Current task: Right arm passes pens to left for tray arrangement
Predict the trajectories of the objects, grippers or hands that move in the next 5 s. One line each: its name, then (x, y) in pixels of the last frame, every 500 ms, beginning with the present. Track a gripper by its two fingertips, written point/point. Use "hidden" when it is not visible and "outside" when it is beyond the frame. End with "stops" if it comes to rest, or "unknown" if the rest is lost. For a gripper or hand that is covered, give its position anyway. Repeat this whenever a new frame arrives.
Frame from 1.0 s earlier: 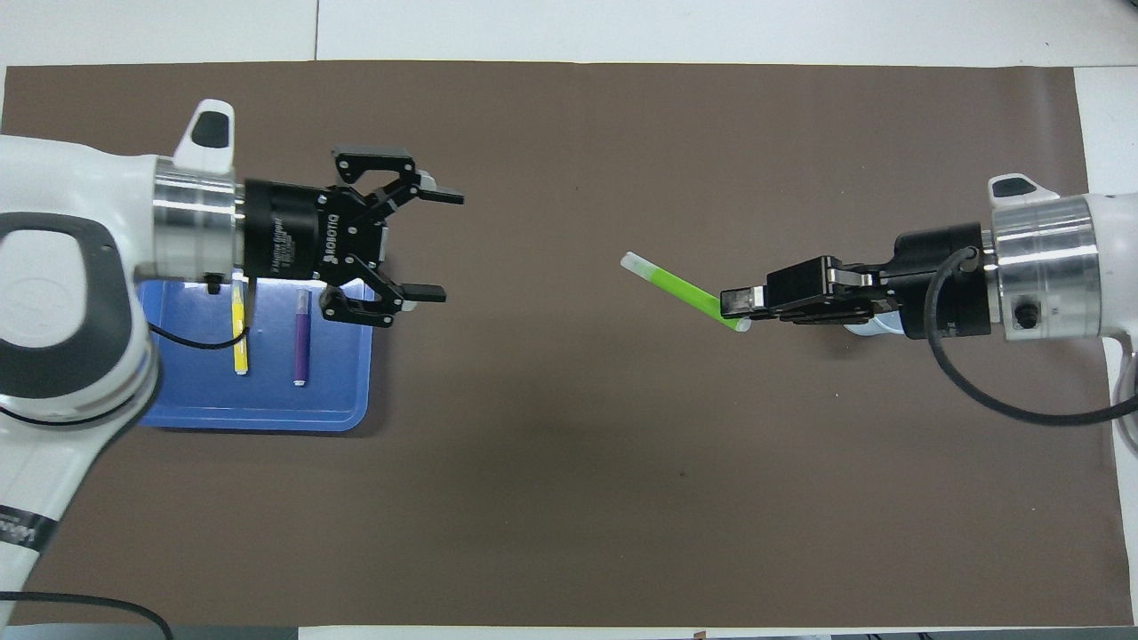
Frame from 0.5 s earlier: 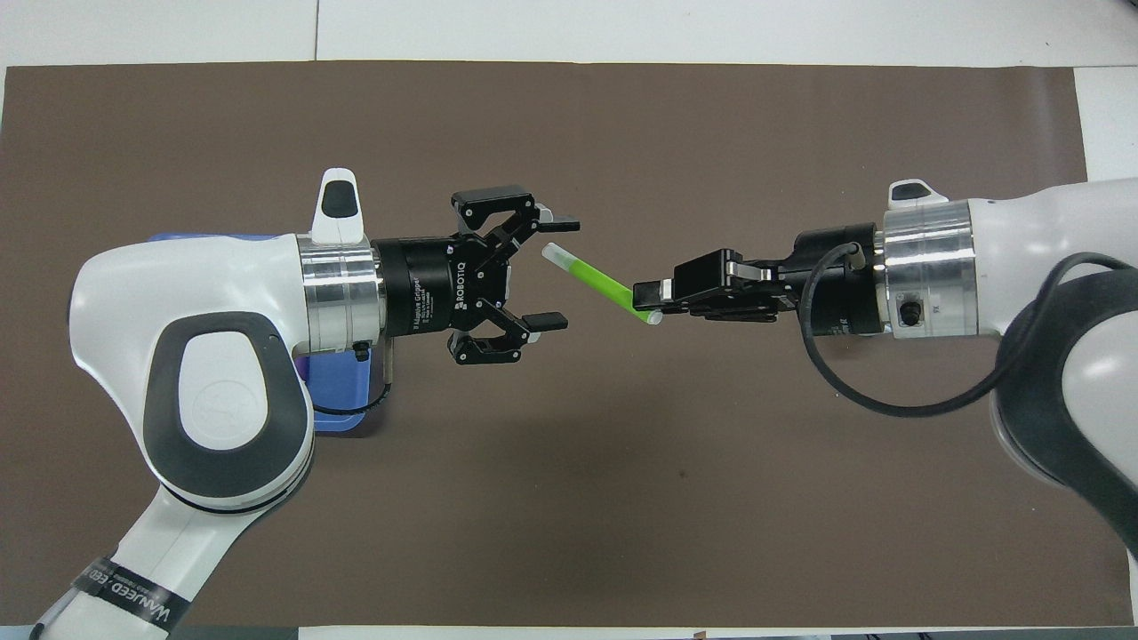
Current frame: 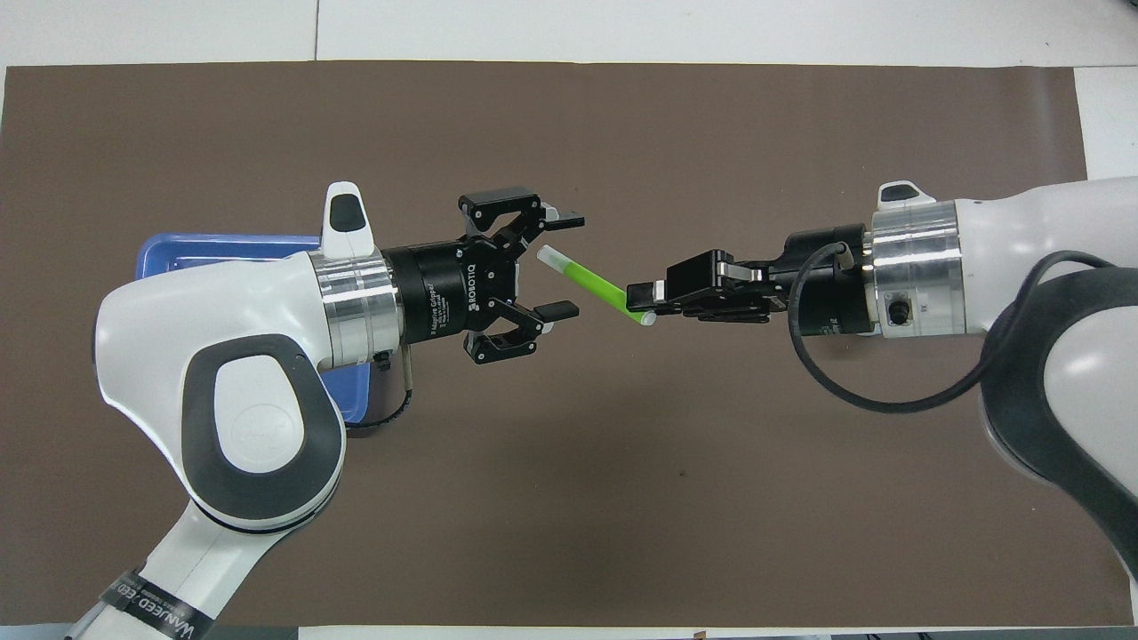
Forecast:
green pen: (596, 286) (596, 286) (596, 286) (596, 286) (596, 285) (597, 277) (503, 273) (409, 311) (273, 342) (181, 331) (171, 327)
robot's left gripper: (576, 216)/(572, 301) (573, 219)/(570, 291) (575, 236)/(573, 289) (578, 258)/(577, 276) (577, 259)/(576, 277) (569, 253)/(568, 271) (473, 250)/(471, 266) (404, 280)/(397, 293) (265, 314)/(253, 318) (183, 308)/(169, 306) (180, 305)/(166, 305)
robot's right gripper: (638, 303)/(630, 299) (637, 303)/(630, 300) (637, 304)/(629, 300) (640, 297)/(633, 293) (642, 300)/(628, 292) (720, 300)/(667, 286) (845, 257)/(782, 247) (980, 235)/(898, 235) (1122, 231)/(1025, 225) outside/(1064, 241) outside/(1042, 249)

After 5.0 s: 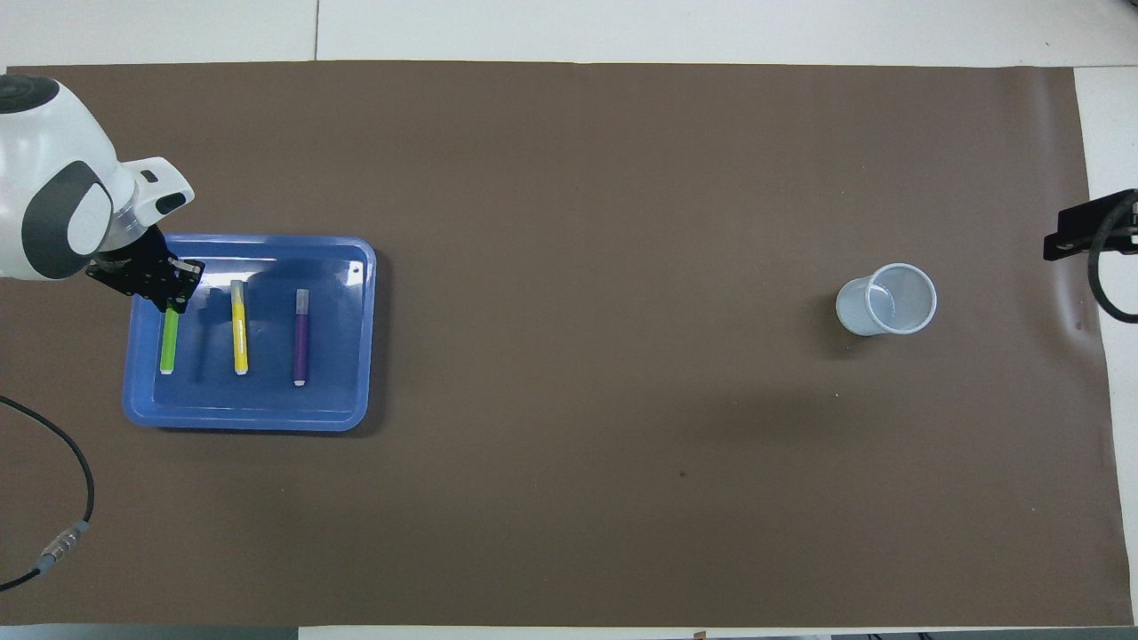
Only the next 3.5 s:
robot's left gripper: (180, 305)/(166, 305) (196, 317)/(183, 317) (195, 319)/(173, 320) (214, 312)/(146, 315) (200, 248)/(124, 255) (129, 258)/(30, 269) (142, 286)/(40, 298) (135, 315)/(34, 328)
robot's right gripper: outside/(1043, 249) (1111, 270)/(1010, 257) (1100, 274)/(999, 262) stops

